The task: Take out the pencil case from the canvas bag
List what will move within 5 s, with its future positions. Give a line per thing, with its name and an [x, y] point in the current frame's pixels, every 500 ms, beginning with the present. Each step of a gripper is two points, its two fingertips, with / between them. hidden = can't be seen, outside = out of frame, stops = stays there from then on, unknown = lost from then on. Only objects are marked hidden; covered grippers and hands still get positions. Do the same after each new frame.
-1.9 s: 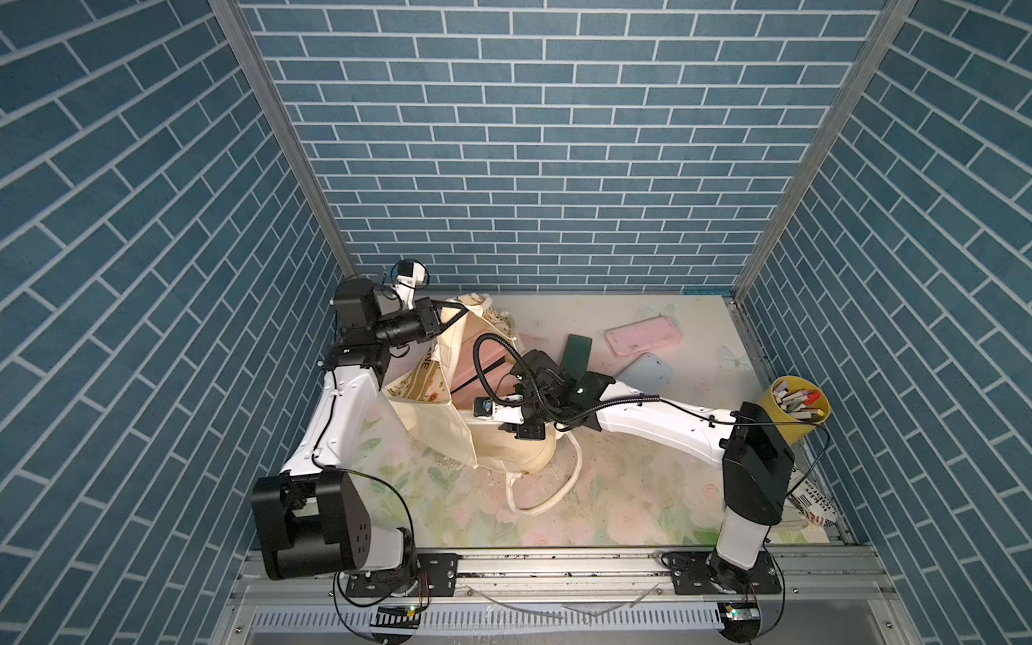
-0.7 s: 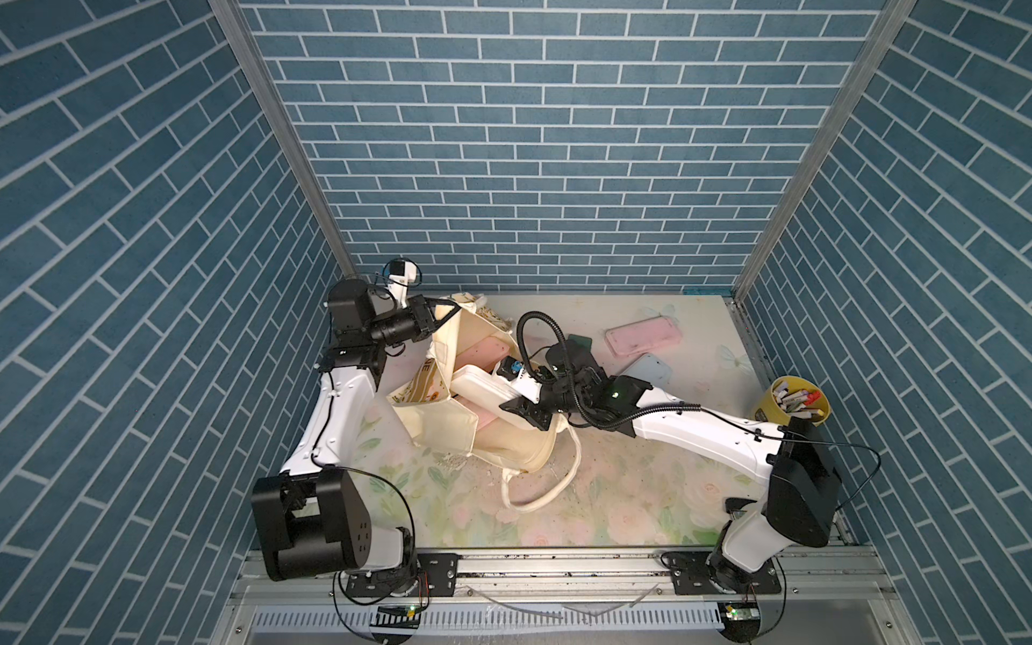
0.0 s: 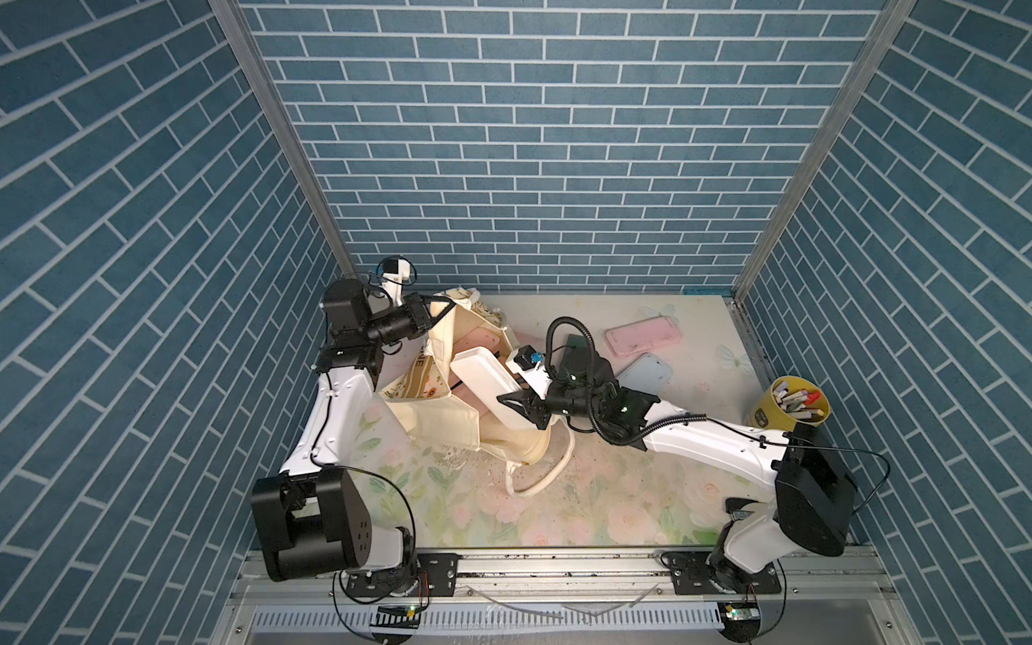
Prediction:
white pencil case: [489, 387] [520, 366] [549, 356] [569, 378] [588, 401] [590, 429] [592, 440] [593, 449] stops
robot's right gripper: [498, 398]/[504, 387] [514, 393]/[520, 381] [560, 353]/[570, 346] [585, 361]/[595, 359] [593, 392]/[602, 392] [587, 427]/[595, 429] [591, 445]/[599, 448] [596, 442]/[613, 449] [602, 439]/[619, 446] [604, 416]/[618, 417] [601, 405]/[614, 403]

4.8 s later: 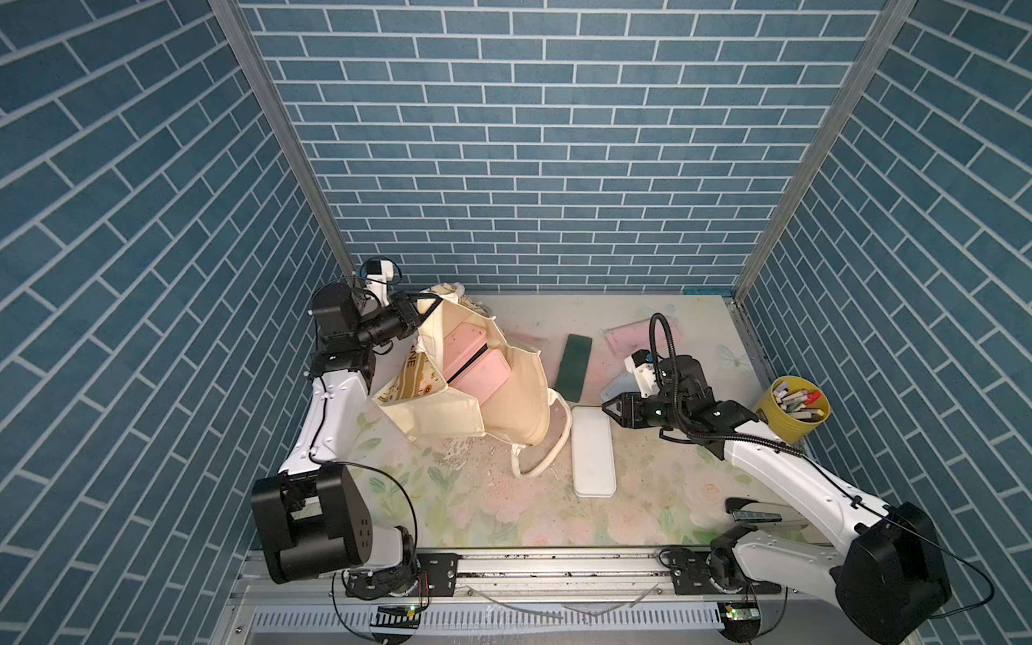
cream canvas bag: [468, 381] [465, 382] [465, 384] [466, 387] [468, 384] [463, 374] [479, 385] [480, 380] [480, 375] [484, 374] [492, 378]
pink pencil case: [480, 376] [480, 377] [481, 379] [482, 384] [482, 379] [480, 371] [490, 392] [491, 388] [493, 384] [497, 385] [506, 390]
pink pencil case: [463, 348] [463, 347] [464, 348] [468, 350] [469, 345] [463, 337] [472, 356] [474, 354] [475, 351] [477, 353] [481, 359]
robot's left gripper: [440, 296]/[441, 296] [440, 296]/[440, 296] [442, 297]/[442, 296] [453, 299]/[453, 299] [456, 300]/[457, 299] [455, 296]/[455, 295] [460, 297]/[460, 297] [458, 296]/[458, 296] [458, 295]/[458, 295] [462, 296]/[462, 296] [466, 299]/[466, 298]
robot's right gripper: [604, 407]/[617, 406] [589, 390]/[602, 384] [521, 404]/[528, 383] [490, 403]/[495, 382] [482, 403]/[487, 378] [480, 390]/[489, 366] [482, 365]/[505, 358] [484, 360]/[511, 362] [482, 361]/[509, 365] [484, 358]/[509, 366] [493, 363]/[515, 371]

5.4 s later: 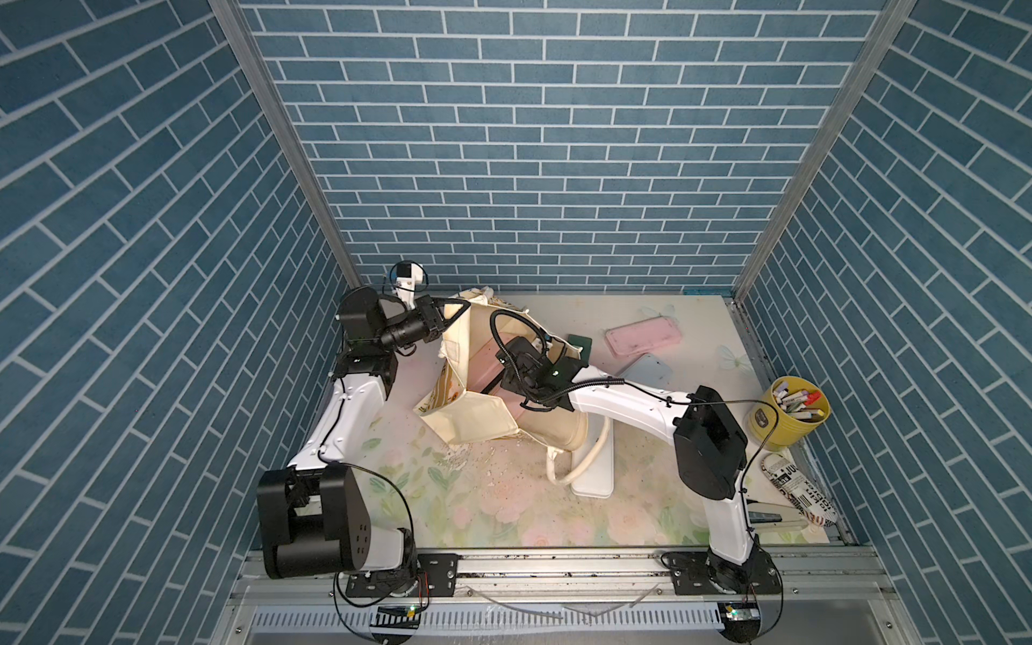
pink pencil case: [513, 395] [513, 394] [514, 393] [513, 391] [509, 388] [508, 387] [510, 385] [511, 382] stops
robot's right gripper: [509, 372]/[530, 379] [510, 372]/[529, 379] [511, 372]/[529, 378] [508, 363]/[525, 369] [505, 361]/[522, 366] [516, 367]/[534, 370] [534, 378]/[552, 381] [522, 370]/[541, 376] [516, 372]/[534, 381] [510, 370]/[522, 377] [513, 363]/[522, 369]

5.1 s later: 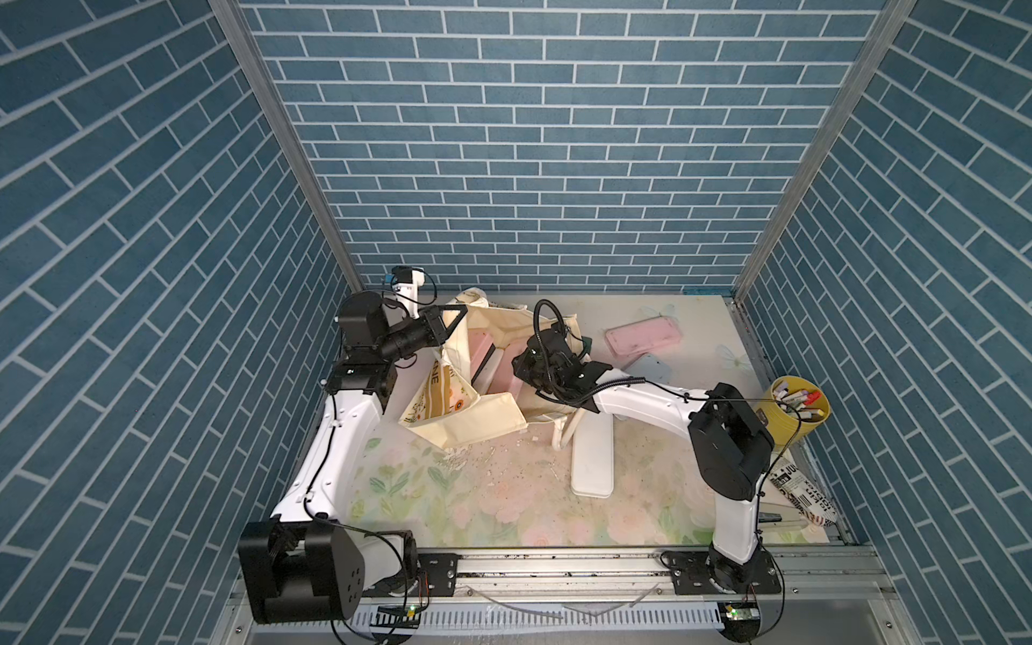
cream canvas bag: [487, 374] [489, 369] [484, 368] [483, 365] [480, 362] [479, 358] [477, 356] [474, 356] stops
pink pencil case: [508, 374] [511, 363] [506, 356] [510, 345] [529, 324] [579, 303] [615, 325] [598, 363] [553, 403] [542, 422] [540, 427]
pink pencil case: [477, 355] [480, 356] [477, 355] [475, 353] [470, 352] [460, 350] [457, 350] [455, 348] stops
robot's left gripper: [466, 308]/[467, 308] [464, 308]/[465, 307] [462, 307]/[463, 306] [452, 301]/[452, 300] [440, 297]/[441, 296] [429, 296]/[430, 295] stops
robot's right gripper: [514, 360]/[523, 365] [518, 350]/[528, 354] [510, 343]/[520, 347] [514, 331]/[523, 332] [532, 310]/[541, 312] [594, 282]/[604, 285] [629, 311]/[640, 316] [601, 345]/[611, 350] [556, 383]/[565, 387] [543, 397]/[551, 401] [540, 404]/[549, 408]

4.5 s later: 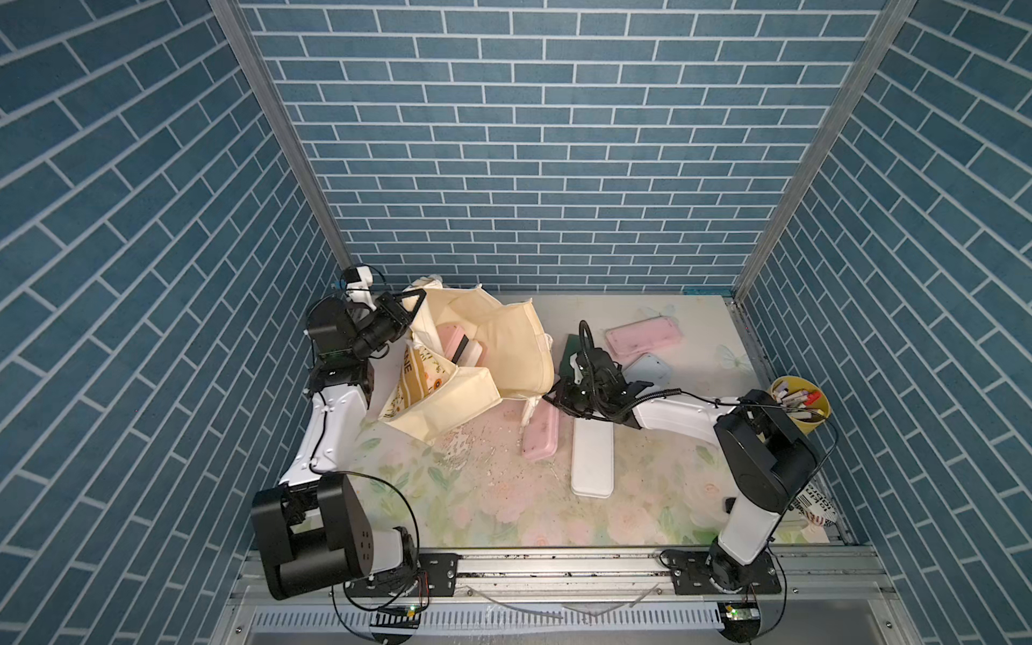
cream canvas bag: [466, 358] [466, 358] [466, 358] [466, 358] [469, 361] [473, 368] [476, 384] [485, 379] [493, 376] stops
pink pencil case: [450, 343] [450, 343] [450, 343] [450, 343] [451, 344] [456, 350] [472, 358] [477, 350] stops
robot's left gripper: [423, 292]/[424, 291] [423, 292]/[423, 291] [422, 292]/[422, 291] [422, 292]/[422, 291] [425, 293]/[425, 292] [439, 299]/[439, 298] [457, 306]/[457, 306] [462, 301]/[462, 301] stops
robot's right gripper: [543, 397]/[551, 401] [540, 404]/[549, 408] [543, 408]/[557, 416] [542, 404]/[556, 411] [563, 379]/[578, 385] [547, 361]/[561, 359] [496, 390]/[508, 380] [484, 375]/[499, 370] [485, 359]/[504, 363] [486, 361]/[503, 369] [482, 350]/[496, 360]

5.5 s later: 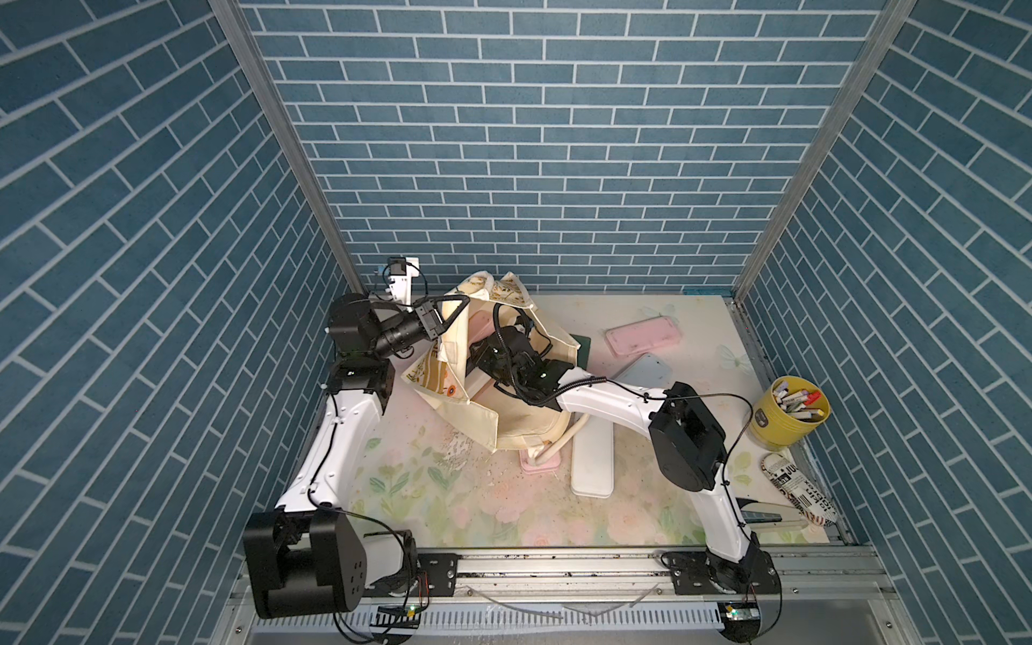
robot's left gripper: [469, 298]/[469, 298] [469, 298]/[469, 298] [471, 300]/[471, 300] [471, 300]/[471, 300] [471, 299]/[471, 299] [471, 300]/[471, 300] [471, 302]/[471, 302] [459, 298]/[460, 298] [451, 294]/[452, 294] [448, 292]/[448, 292] [442, 290]/[443, 290]
robot's right gripper: [472, 345]/[485, 355] [472, 341]/[483, 352] [474, 340]/[485, 353] [476, 340]/[487, 353] [472, 336]/[482, 347] [473, 341]/[479, 348] [480, 343]/[485, 349] [484, 336]/[490, 343] [490, 328]/[497, 333] stops

